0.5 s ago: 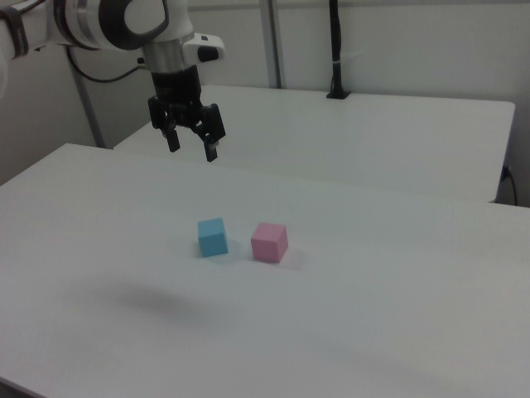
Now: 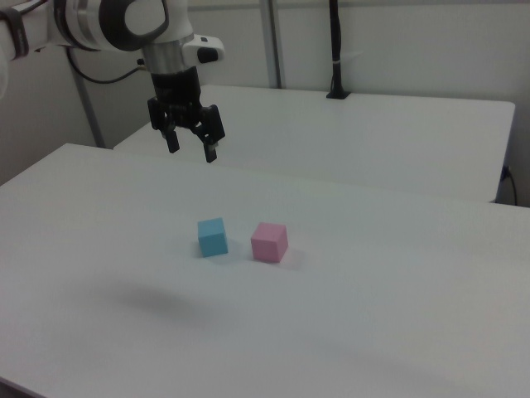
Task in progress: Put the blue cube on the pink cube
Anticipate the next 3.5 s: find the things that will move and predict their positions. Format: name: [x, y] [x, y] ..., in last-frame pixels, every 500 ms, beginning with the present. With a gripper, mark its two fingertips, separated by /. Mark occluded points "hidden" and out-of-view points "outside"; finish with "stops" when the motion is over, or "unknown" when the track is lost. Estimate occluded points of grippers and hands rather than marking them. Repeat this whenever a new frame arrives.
blue cube: [212, 237] [212, 237] [212, 237] [212, 237] [212, 231] [233, 224] [256, 221] [264, 223]
black robot gripper: [174, 152]/[210, 162] [181, 180]/[218, 185] [188, 207]/[226, 209] [195, 235]/[233, 233] [196, 225]/[226, 231] [217, 214]/[243, 225] [240, 211]/[268, 223] [247, 215]/[277, 226]

